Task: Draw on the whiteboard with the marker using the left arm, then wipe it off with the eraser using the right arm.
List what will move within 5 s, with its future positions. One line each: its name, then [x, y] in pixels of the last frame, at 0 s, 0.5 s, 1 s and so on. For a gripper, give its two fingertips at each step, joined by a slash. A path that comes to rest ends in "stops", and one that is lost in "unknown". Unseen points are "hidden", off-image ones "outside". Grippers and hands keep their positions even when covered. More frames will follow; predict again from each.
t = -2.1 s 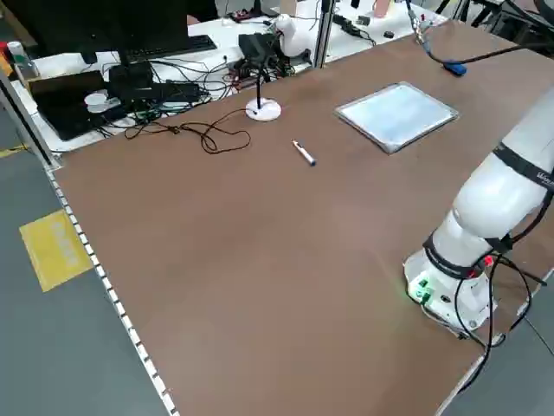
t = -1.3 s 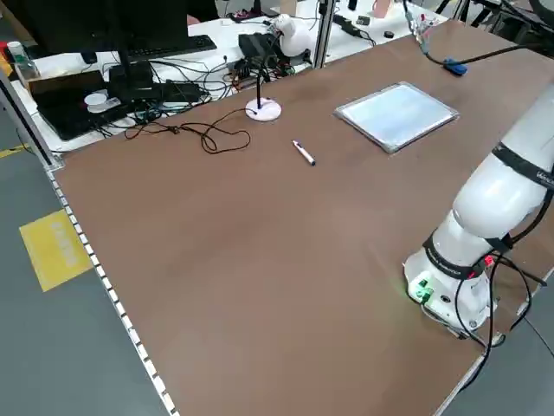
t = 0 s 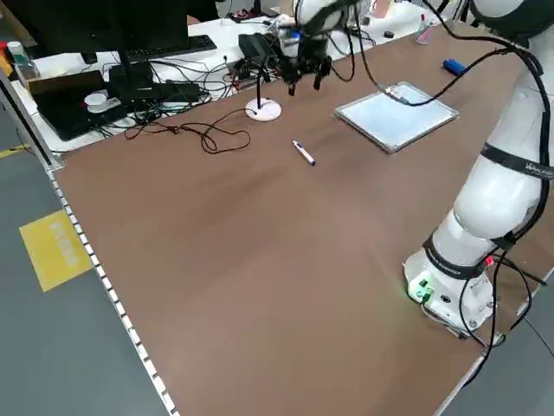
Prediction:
white marker: [304, 153] [304, 153] [304, 153] [304, 153] [304, 153] [305, 153] [327, 133] [355, 107] [377, 86] hidden hidden
left gripper: [292, 94]/[317, 88] [291, 124]/[315, 117] [293, 140]/[314, 134] [297, 149]/[313, 144] [301, 157]/[313, 153] [303, 158]/[310, 155] [327, 136]/[331, 133] [356, 110]/[357, 105] [381, 89]/[379, 84] [391, 91]/[389, 86] [401, 93]/[398, 88]

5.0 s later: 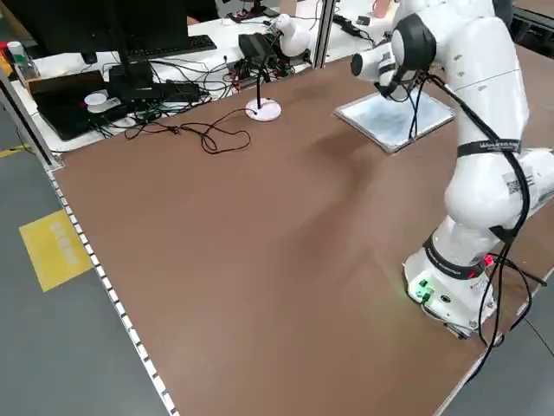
left gripper: [401, 93]/[398, 88] [402, 97]/[399, 93] [403, 101]/[400, 97] [402, 104]/[400, 100] [400, 104]/[397, 100] [397, 105]/[395, 100] [396, 105]/[393, 101] [396, 105]/[394, 101] [393, 102]/[390, 98] [390, 100]/[387, 95] [386, 97]/[383, 93]

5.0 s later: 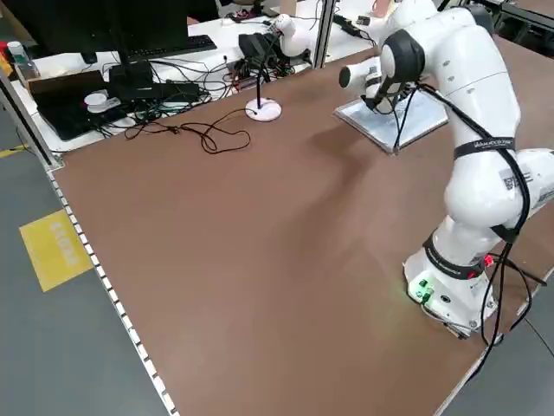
white marker: hidden hidden [378, 78] [364, 75] [341, 70] [329, 88] [317, 105] [307, 123] [308, 139] [308, 155] [307, 155]
left gripper: [386, 97]/[383, 93] [384, 90]/[381, 85] [382, 83]/[379, 78] [366, 78]/[366, 73] [341, 75]/[346, 70] [329, 92]/[334, 89] [317, 110]/[323, 107] [307, 128]/[313, 125] [308, 144]/[314, 141] [308, 159]/[314, 157] [303, 157]/[315, 152]

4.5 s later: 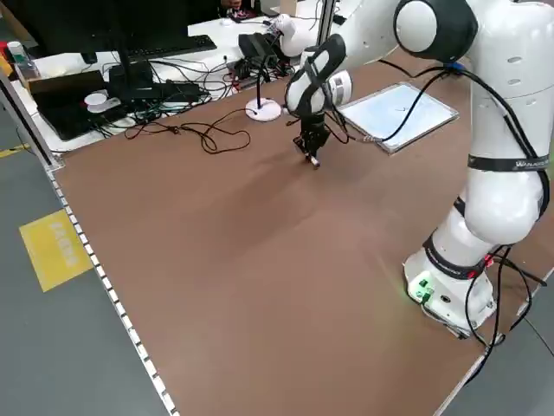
blue eraser: [454, 67] [454, 67] [454, 67] [454, 67] [454, 67] [454, 67] [454, 67] [451, 63] [447, 57] [442, 52] [433, 61]
left gripper: [308, 159]/[314, 157] [303, 157]/[315, 152] [298, 154]/[315, 148] [294, 142]/[317, 134] [299, 92]/[324, 87] [303, 42]/[330, 39] [315, 24]/[344, 20] [322, 18]/[350, 15] [327, 17]/[355, 13] [332, 15]/[359, 10] [331, 14]/[358, 9]
right gripper: outside outside outside outside outside [451, 66]/[458, 62] [451, 67]/[458, 63] [447, 63]/[454, 59] [443, 57]/[450, 53] [438, 52]/[445, 48] [428, 60]/[436, 56]

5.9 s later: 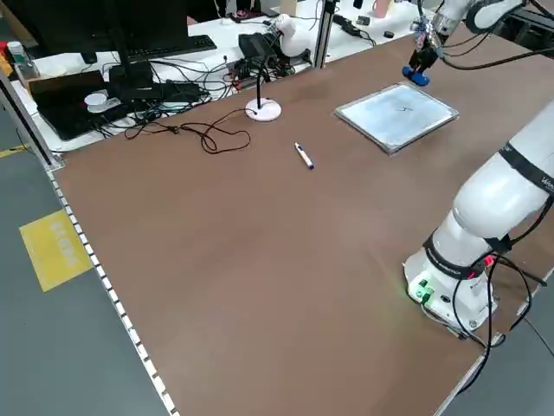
blue eraser: [415, 76] [415, 94] [414, 103] [412, 106] [409, 109] [405, 112] [403, 112] [403, 108] [404, 99] [409, 94] [414, 88]
right gripper: [411, 75]/[419, 71] [410, 92]/[418, 88] [409, 101]/[417, 98] [408, 104]/[416, 101] [404, 107]/[413, 103] [401, 109]/[409, 106] [399, 109]/[407, 106] [398, 105]/[406, 102] [399, 97]/[408, 93] [404, 91]/[413, 88] [409, 85]/[418, 83]

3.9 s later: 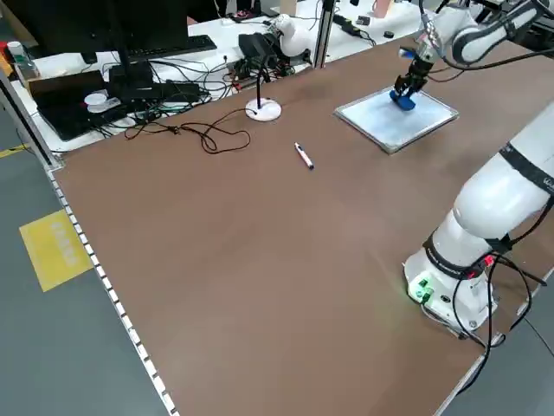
blue eraser: [403, 101] [408, 95] [413, 89] [413, 90] [408, 98] [403, 104] [403, 105] [402, 107] [409, 91] [422, 63] [437, 57]
right gripper: [398, 98]/[407, 94] [403, 92]/[412, 89] [408, 87]/[417, 84] [409, 87]/[418, 84] [404, 96]/[412, 92] [400, 101]/[409, 98] [399, 103]/[408, 99] [399, 104]/[407, 101] [406, 88]/[414, 85] [419, 61]/[427, 57] [433, 55]/[440, 51]

